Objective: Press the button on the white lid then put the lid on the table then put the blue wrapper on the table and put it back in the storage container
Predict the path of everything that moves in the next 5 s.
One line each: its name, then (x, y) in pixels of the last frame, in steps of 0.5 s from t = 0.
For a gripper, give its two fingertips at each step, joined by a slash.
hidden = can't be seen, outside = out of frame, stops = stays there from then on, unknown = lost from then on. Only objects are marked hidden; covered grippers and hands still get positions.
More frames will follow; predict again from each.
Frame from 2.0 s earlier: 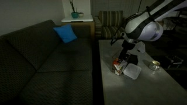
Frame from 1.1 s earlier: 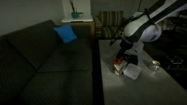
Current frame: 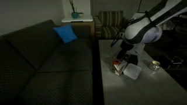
gripper: (122, 57)/(118, 62) (123, 56)/(118, 61) (120, 57)/(116, 61) (121, 59)/(117, 63) (121, 61)/(119, 63) (120, 62)/(120, 62) (120, 62)/(120, 62) (119, 60)/(119, 60) (118, 58)/(118, 58) (117, 59)/(117, 60) (118, 58)/(116, 62)

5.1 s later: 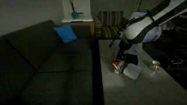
blue snack wrapper: (120, 65) (120, 65) (120, 65) (120, 65) (120, 65) (120, 64) (121, 61) (121, 59) (124, 52) (128, 47) (138, 49)
gripper: (118, 58)/(117, 62) (121, 55)/(119, 61) (124, 55)/(122, 61) (124, 57)/(123, 61) (123, 59)/(123, 61) (123, 60)/(123, 60) (122, 59)/(122, 59) (122, 54)/(122, 54) (125, 46)/(125, 46) (130, 42)/(130, 42) (140, 43)/(140, 43)

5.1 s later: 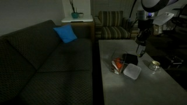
blue snack wrapper: (141, 50) (157, 67) (153, 78) (147, 77) (146, 77) (148, 79) stops
gripper: (143, 45)/(143, 45) (159, 62)/(159, 62) (155, 74)/(155, 74) (143, 72)/(143, 72) (143, 71)/(140, 72) (144, 68)/(138, 72) (142, 65)/(134, 69) (143, 67)/(135, 70) (146, 71)/(137, 73) (146, 73)/(138, 75) (150, 72)/(141, 75)

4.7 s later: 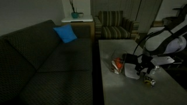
blue snack wrapper: (149, 80) (148, 79) (149, 80) (149, 80) (151, 79) (153, 77) (151, 67) (146, 54) (139, 43) (126, 39) (115, 39)
gripper: (147, 73)/(139, 75) (150, 72)/(141, 74) (151, 74)/(142, 76) (149, 76)/(143, 78) (147, 77)/(146, 77) (147, 77)/(147, 77) (145, 68)/(145, 68) (141, 52)/(141, 52) (135, 40)/(135, 40) (123, 36)/(123, 36) (110, 35)/(110, 35)

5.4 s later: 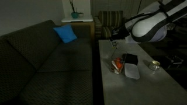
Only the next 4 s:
blue snack wrapper: (114, 43) (115, 48) (117, 52) (119, 57) (121, 60) (122, 60) (120, 59) stops
gripper: (111, 41)/(111, 41) (112, 45)/(112, 45) (114, 49)/(114, 49) (116, 53)/(116, 53) (119, 58)/(119, 57) (120, 58)/(118, 57) (122, 54)/(115, 53) (121, 51)/(113, 50) (120, 49)/(112, 49)

